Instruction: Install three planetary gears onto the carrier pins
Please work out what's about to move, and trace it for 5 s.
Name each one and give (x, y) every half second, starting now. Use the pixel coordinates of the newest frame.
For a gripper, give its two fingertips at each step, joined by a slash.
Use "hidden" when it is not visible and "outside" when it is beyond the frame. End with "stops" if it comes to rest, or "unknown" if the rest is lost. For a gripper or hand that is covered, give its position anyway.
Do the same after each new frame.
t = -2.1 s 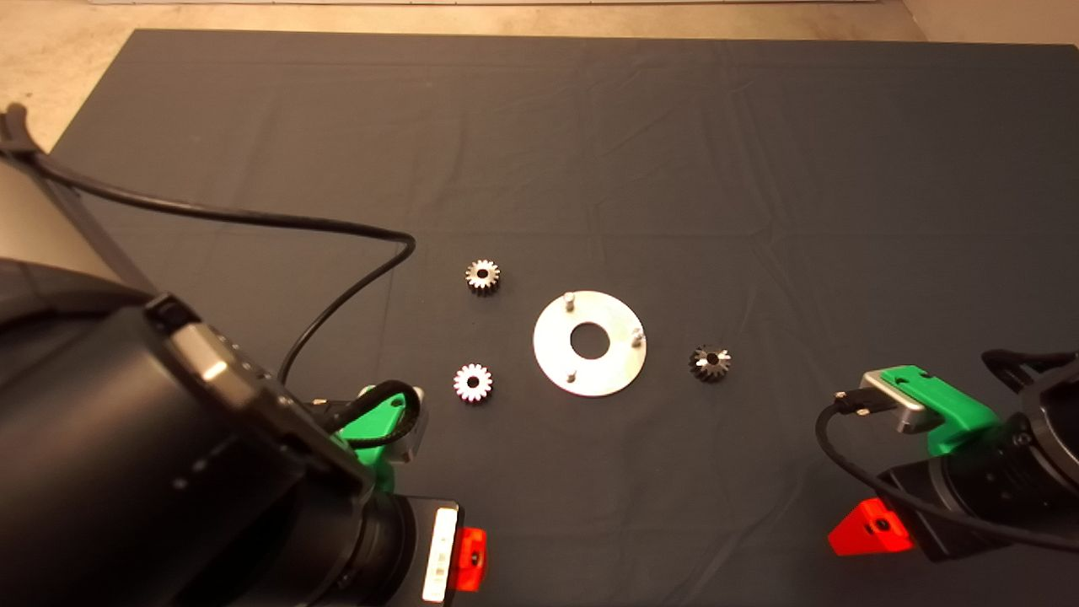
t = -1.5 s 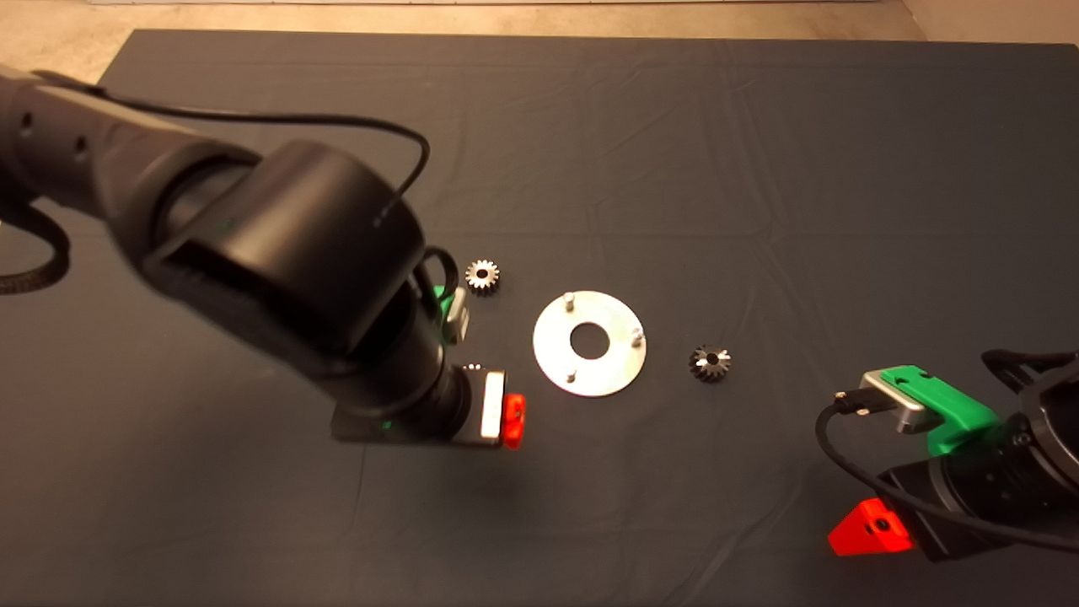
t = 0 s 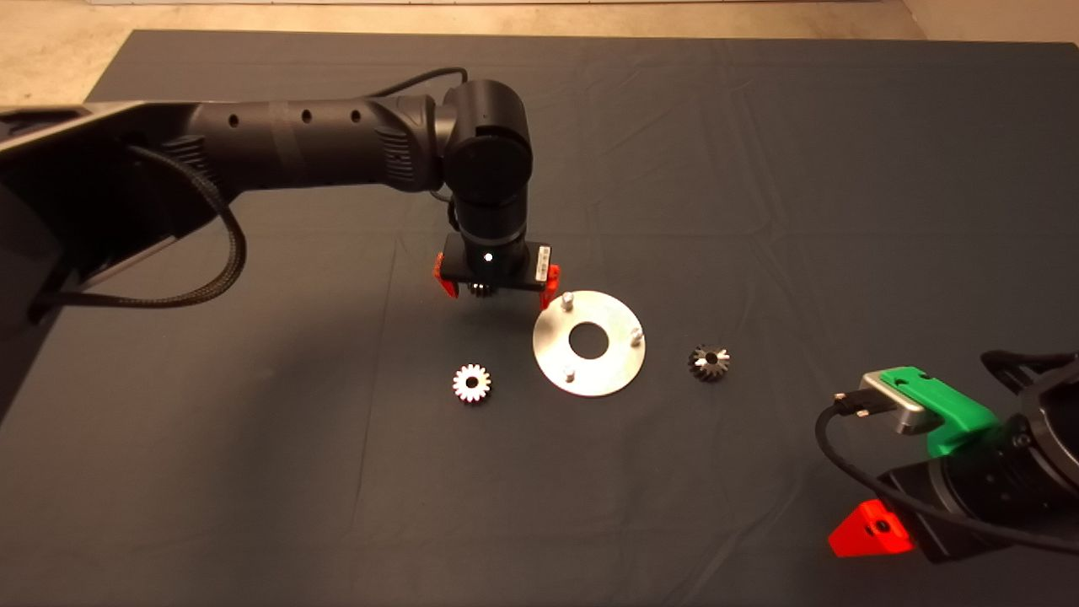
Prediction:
robot's left gripper: (463, 301)/(538, 307) (447, 278)/(518, 280) (439, 267)/(508, 269) (437, 265)/(505, 267) (438, 268)/(506, 269) (440, 269)/(509, 270) (437, 270)/(505, 270) (436, 271)/(502, 270) (446, 277)/(509, 275) (469, 287)/(526, 287) (470, 288)/(527, 289)

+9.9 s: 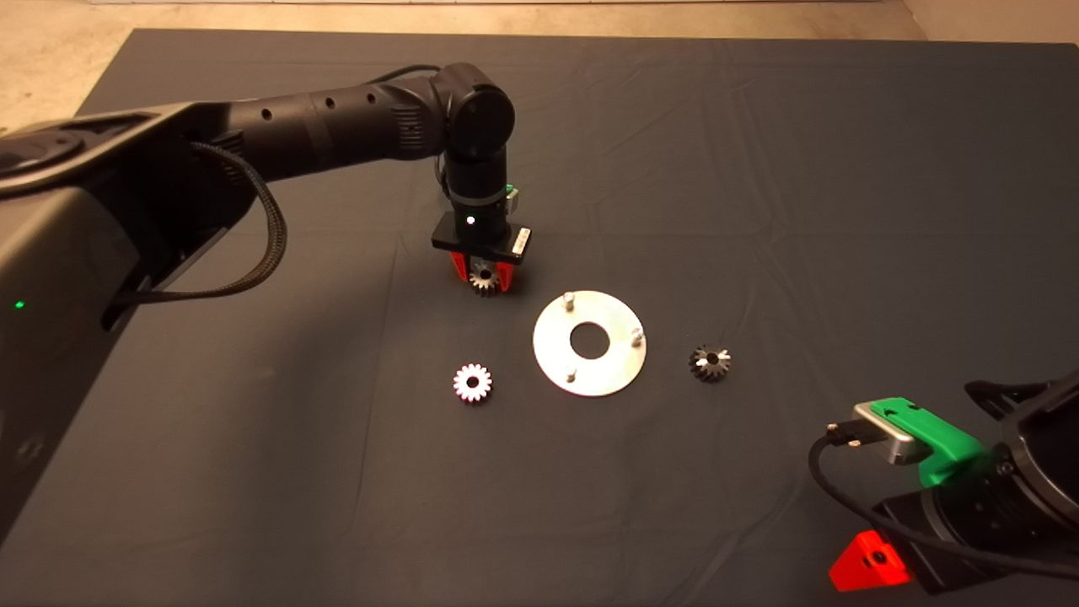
small steel gear: (484, 277) (482, 275) (480, 274) (479, 273) (481, 261) (492, 228) (518, 256) (529, 269) (532, 281) (528, 281) (537, 281)
robot's left gripper: (477, 283)/(505, 288) (472, 278)/(496, 281) (475, 278)/(497, 281) (476, 279)/(496, 281) (477, 276)/(496, 279) (490, 236)/(510, 239) (515, 266)/(536, 269) (529, 279)/(551, 282) (529, 280)/(550, 283) (525, 282)/(545, 285) (536, 283)/(556, 285)
robot's right gripper: (847, 584)/(946, 559) (847, 583)/(947, 559) (848, 583)/(947, 559) (849, 583)/(948, 559) (856, 584)/(957, 565) (858, 586)/(960, 568) stops

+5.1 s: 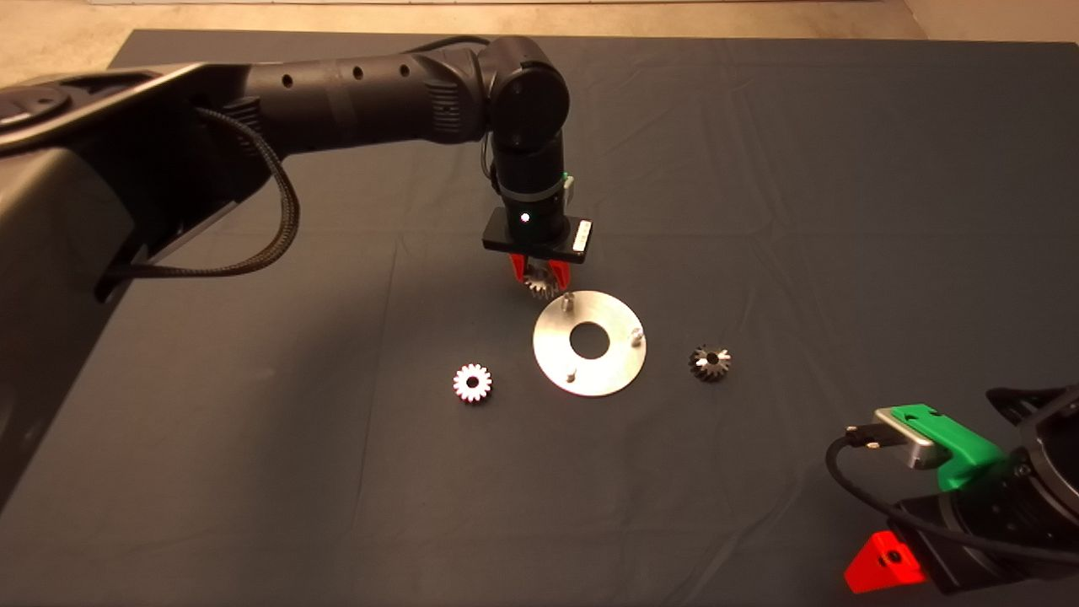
small steel gear: (541, 282) (550, 281) (561, 297) (566, 295) (570, 295) (572, 295) (572, 297) (574, 300) (570, 308) (553, 321) (544, 325)
robot's left gripper: (537, 283)/(558, 285) (547, 280)/(567, 282) (559, 294)/(578, 296) (559, 297)/(579, 298) (570, 296)/(589, 296) (570, 296)/(589, 297) (570, 297)/(590, 297) (573, 301)/(593, 302) (570, 308)/(590, 310) (552, 320)/(572, 323) (540, 322)/(562, 326)

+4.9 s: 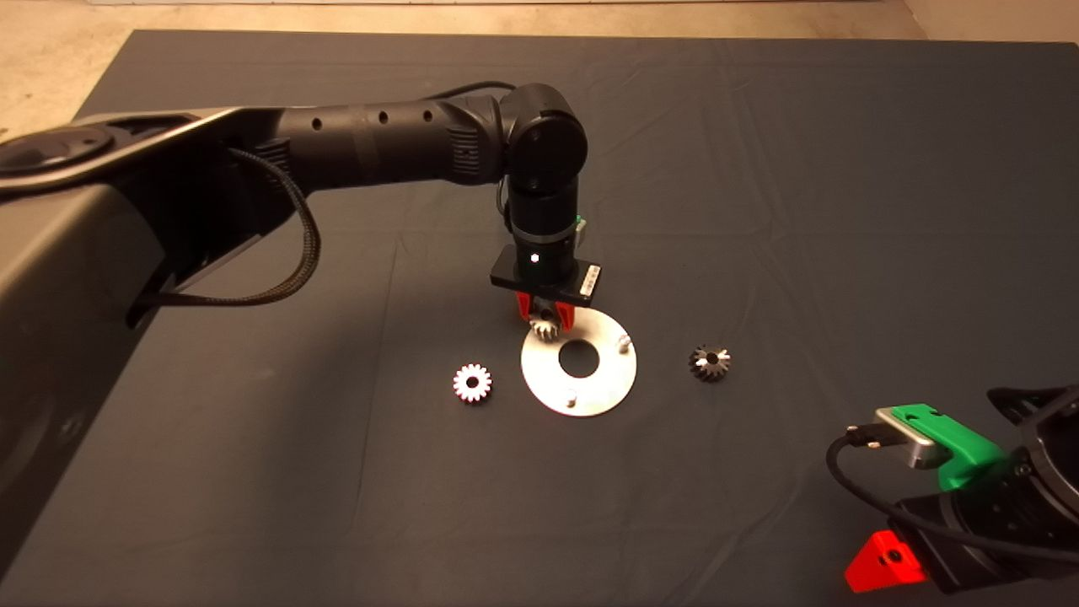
robot's left gripper: (541, 322)/(562, 326) (536, 321)/(562, 327) (527, 315)/(560, 323) (515, 268)/(553, 276) (507, 230)/(546, 238) (519, 232)/(562, 240) (494, 278)/(538, 283) (441, 318)/(497, 319) (434, 340)/(500, 333) (429, 360)/(503, 350) (428, 385)/(510, 374)

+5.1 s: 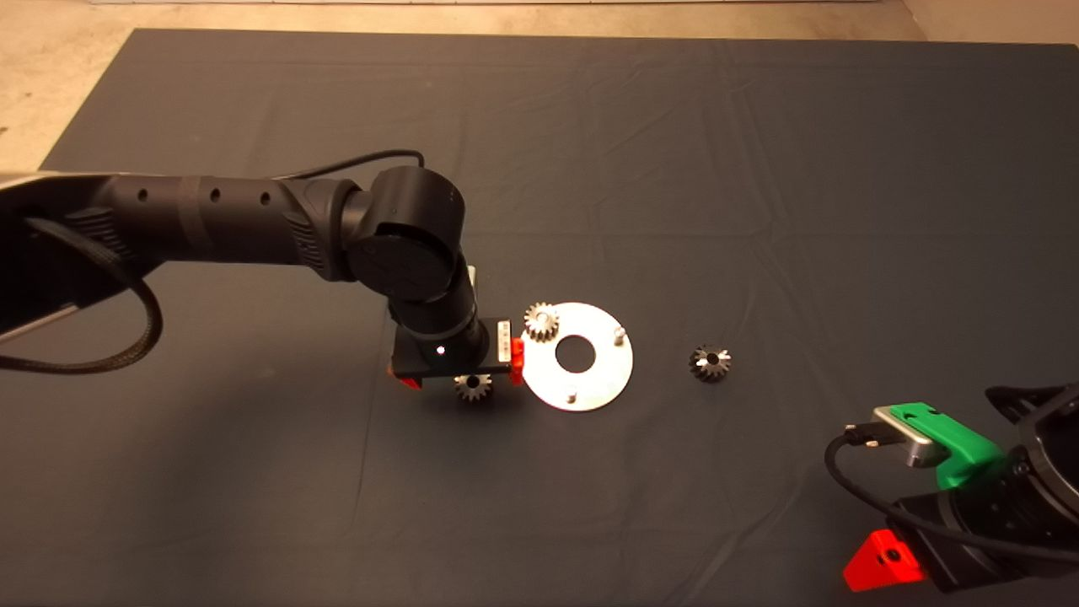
robot's left gripper: (430, 388)/(512, 379) (445, 371)/(523, 368) (449, 386)/(525, 385) (451, 389)/(524, 388) (453, 388)/(522, 387) (454, 388)/(520, 387) (459, 388)/(515, 387) (464, 388)/(510, 387) stops

